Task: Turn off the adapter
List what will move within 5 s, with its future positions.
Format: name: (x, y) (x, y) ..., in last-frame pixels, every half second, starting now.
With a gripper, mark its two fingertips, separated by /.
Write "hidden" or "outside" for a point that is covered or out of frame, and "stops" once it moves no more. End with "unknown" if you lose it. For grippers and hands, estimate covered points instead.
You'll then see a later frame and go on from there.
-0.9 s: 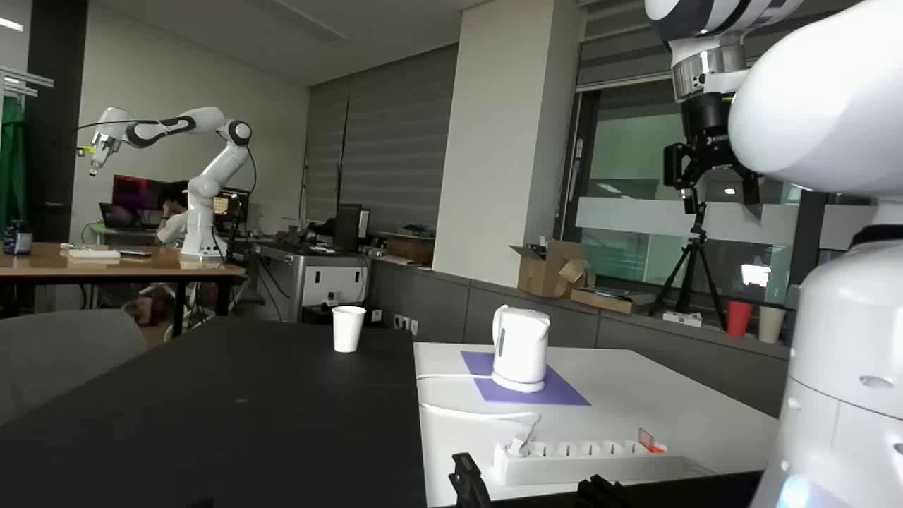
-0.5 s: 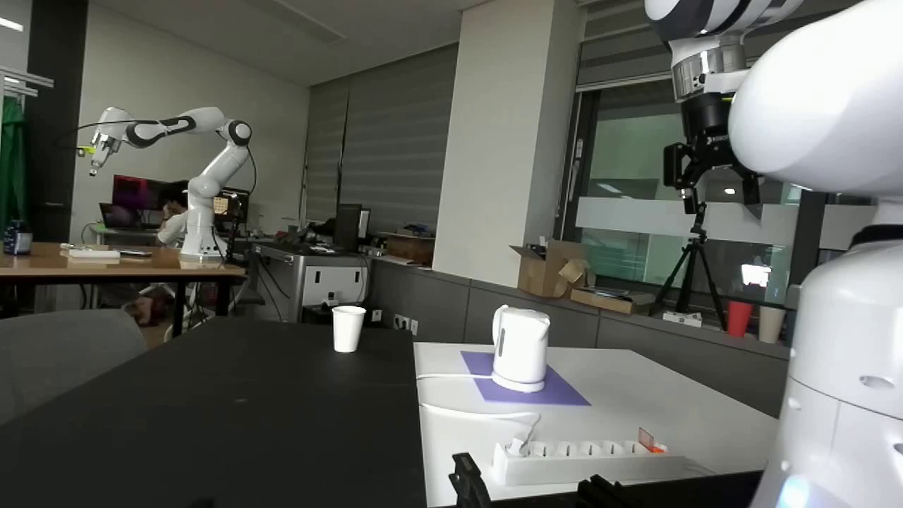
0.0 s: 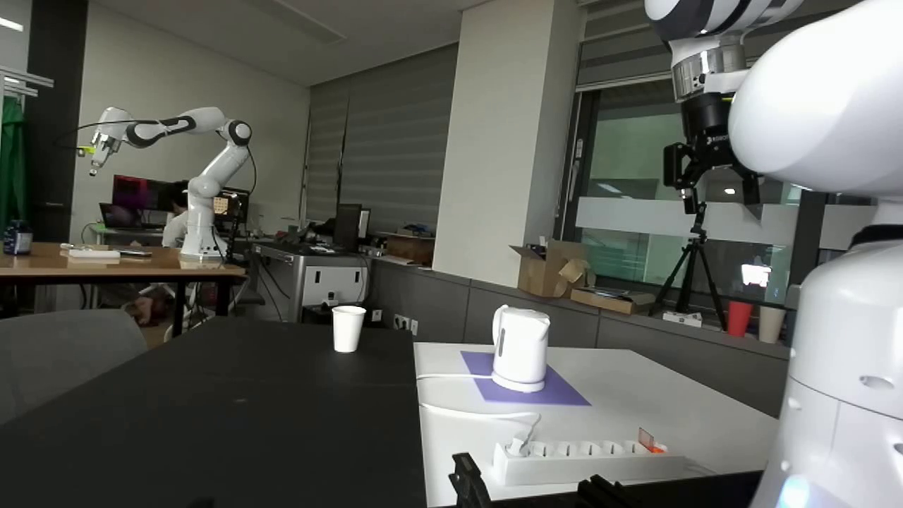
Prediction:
gripper: (749, 203)/(694, 212) (734, 217)/(687, 223) (689, 258)/(671, 260) (662, 304)/(662, 304) (671, 345)/(670, 345) (671, 348)/(670, 348) (668, 365)/(668, 365) (670, 403)/(670, 403) (676, 430)/(675, 430) (666, 438)/(666, 438) (660, 445)/(659, 445)

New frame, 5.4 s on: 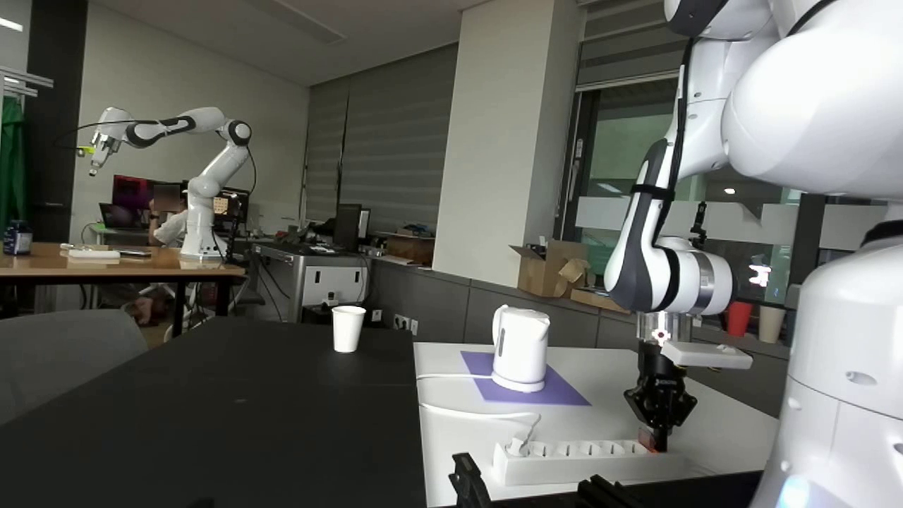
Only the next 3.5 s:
gripper: (659, 449)/(659, 449) (657, 448)/(656, 448) (657, 448)/(657, 448) (656, 443)/(655, 443) (634, 425)/(633, 425) (644, 389)/(643, 389) (681, 375)/(656, 375) (703, 354)/(661, 357)

